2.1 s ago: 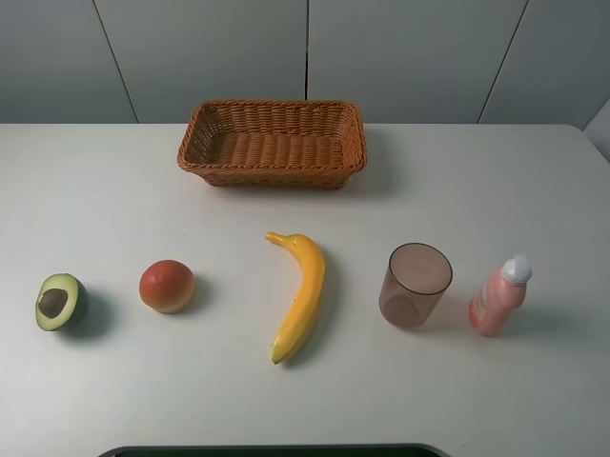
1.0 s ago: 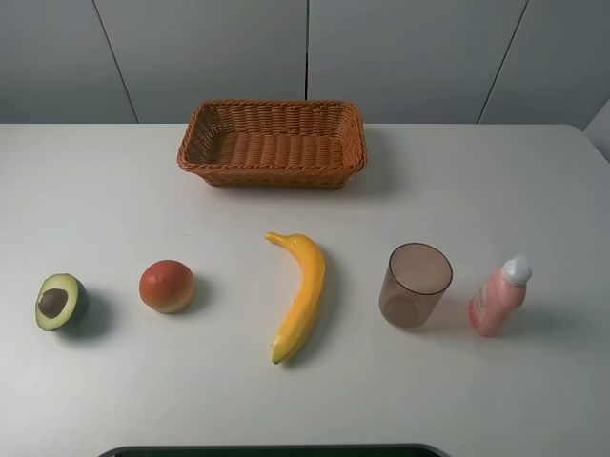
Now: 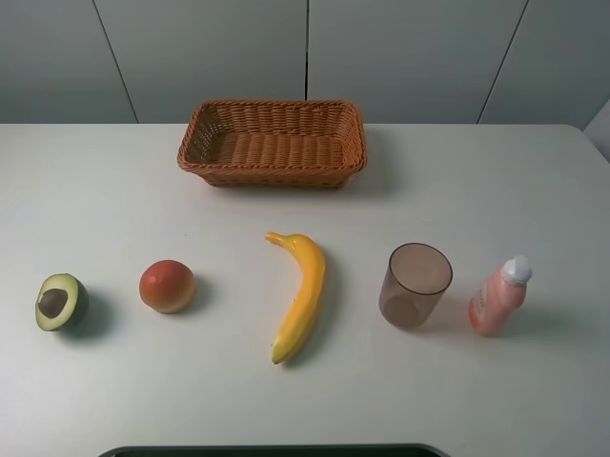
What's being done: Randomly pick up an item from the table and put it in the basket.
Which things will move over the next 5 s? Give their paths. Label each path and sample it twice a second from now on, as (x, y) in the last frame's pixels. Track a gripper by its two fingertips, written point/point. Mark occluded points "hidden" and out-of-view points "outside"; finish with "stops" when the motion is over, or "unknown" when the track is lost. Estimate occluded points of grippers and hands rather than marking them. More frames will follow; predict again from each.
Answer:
yellow banana: (305, 292) (305, 292) (305, 292) (305, 292) (305, 292) (305, 292) (292, 290) (290, 289) (289, 290) (285, 292) (277, 252)
black robot gripper: outside outside outside (463, 100)/(564, 101) (310, 200)/(398, 187) (261, 296)/(341, 279) (248, 302)/(322, 289) (254, 301)/(326, 291) (257, 304)/(326, 295) (281, 300)/(309, 295) (273, 262)/(304, 256)

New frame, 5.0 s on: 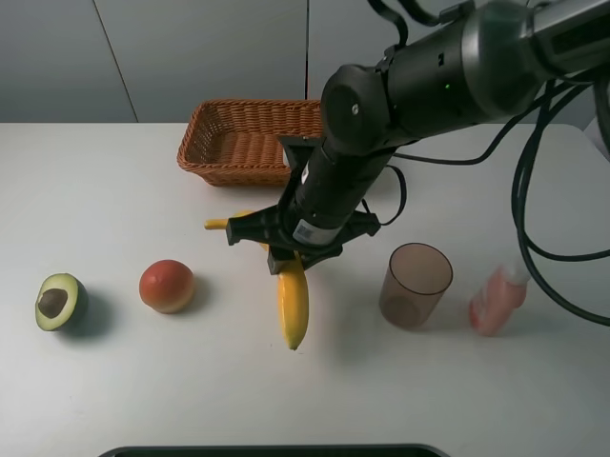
yellow banana: (279, 264) (280, 167) (294, 93) (284, 99) (276, 114) (277, 129) (277, 141) stops
black robot gripper: (274, 273)/(305, 268) (276, 178)/(304, 171) (290, 104)/(308, 95) (276, 117)/(293, 105) (265, 137)/(283, 124) (263, 139)/(290, 119) outside outside outside outside outside

